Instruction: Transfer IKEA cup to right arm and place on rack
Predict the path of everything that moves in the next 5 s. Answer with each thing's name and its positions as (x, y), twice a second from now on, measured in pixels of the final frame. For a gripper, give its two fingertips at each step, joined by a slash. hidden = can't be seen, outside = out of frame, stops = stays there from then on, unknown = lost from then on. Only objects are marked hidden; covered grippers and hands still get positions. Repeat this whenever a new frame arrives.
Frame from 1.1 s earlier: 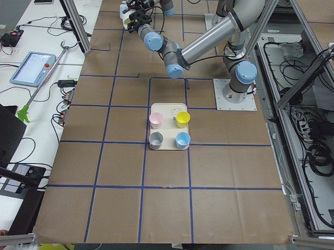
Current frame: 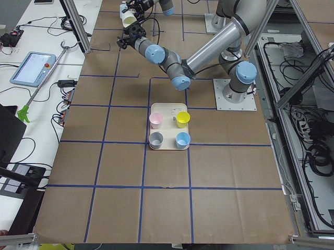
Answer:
cream plastic cup: (128, 19) (120, 5) hidden hidden hidden hidden hidden hidden hidden hidden hidden
robot's left gripper: (118, 41)/(130, 32) (109, 50)/(119, 39) (115, 57)/(121, 47) (138, 57)/(141, 46) (151, 49)/(151, 39) (150, 45)/(151, 35) stops
robot's right gripper: (123, 11)/(128, 20) outside/(120, 4) outside outside outside outside outside outside outside outside outside

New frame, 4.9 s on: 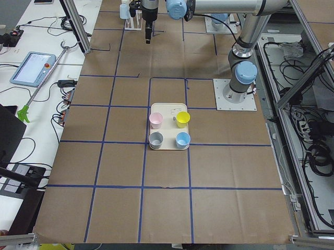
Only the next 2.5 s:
robot's right gripper: outside outside outside (162, 2)/outside outside outside

